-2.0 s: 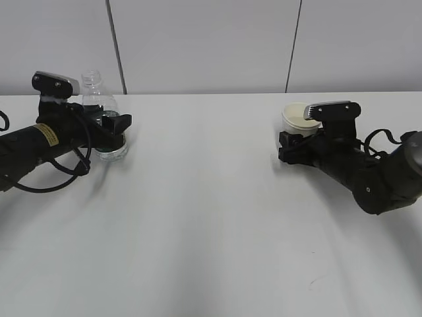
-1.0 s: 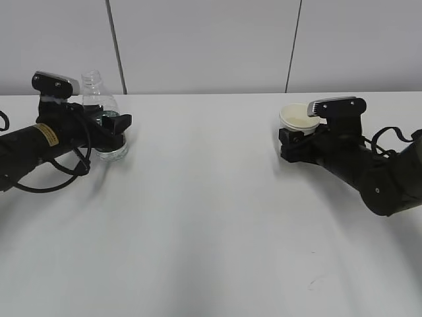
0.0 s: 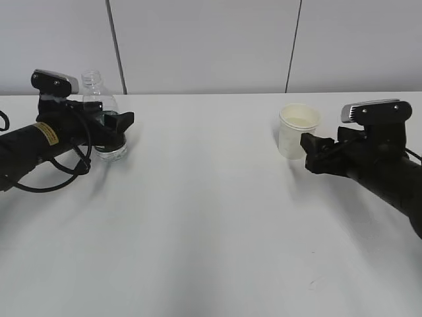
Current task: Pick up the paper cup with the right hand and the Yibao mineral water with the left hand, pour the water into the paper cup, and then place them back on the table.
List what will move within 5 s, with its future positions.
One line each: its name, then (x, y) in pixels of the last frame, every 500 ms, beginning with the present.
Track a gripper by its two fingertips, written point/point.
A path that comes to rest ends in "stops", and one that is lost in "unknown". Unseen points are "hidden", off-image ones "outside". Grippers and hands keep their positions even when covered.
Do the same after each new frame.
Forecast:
robot's left gripper: (108, 108)/(129, 116) (102, 95)/(125, 104) (91, 76)/(116, 83) (60, 47)/(89, 51) (9, 47)/(43, 47) outside/(14, 53) outside outside outside outside outside
robot's right gripper: (305, 141)/(337, 136) (312, 120)/(346, 114) (318, 111)/(353, 105) (324, 89)/(360, 83) (335, 68)/(374, 63) (347, 74)/(387, 69) (373, 72)/(417, 67) (399, 118)/outside (402, 125)/outside outside outside

